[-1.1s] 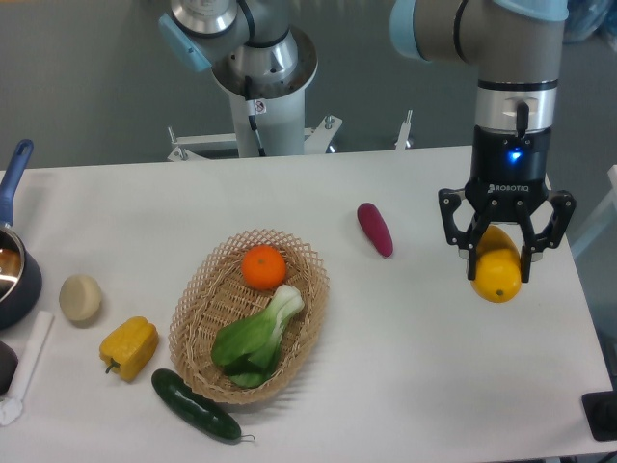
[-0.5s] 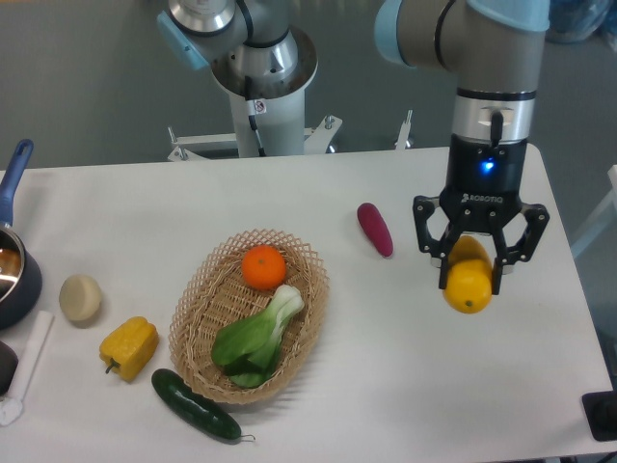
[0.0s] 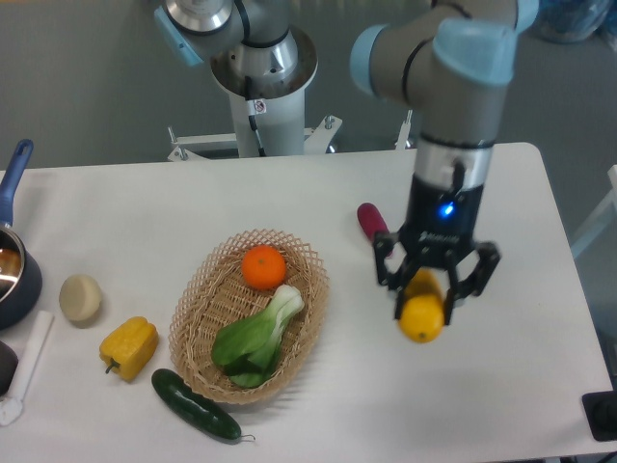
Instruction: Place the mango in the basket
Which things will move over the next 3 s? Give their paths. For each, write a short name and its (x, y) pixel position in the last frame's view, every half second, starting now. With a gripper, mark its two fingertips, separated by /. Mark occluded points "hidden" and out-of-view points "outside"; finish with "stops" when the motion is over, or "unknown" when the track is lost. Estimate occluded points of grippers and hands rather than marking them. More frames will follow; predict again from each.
yellow mango: (421, 306) (317, 317) (234, 323) (223, 308) (217, 310) (212, 317) (210, 319)
gripper: (441, 321)/(414, 319) (336, 355)/(312, 350) (243, 340)/(223, 333) (234, 331)/(217, 322) (228, 334)/(210, 324) (237, 338)/(202, 319) (271, 345)/(221, 322)

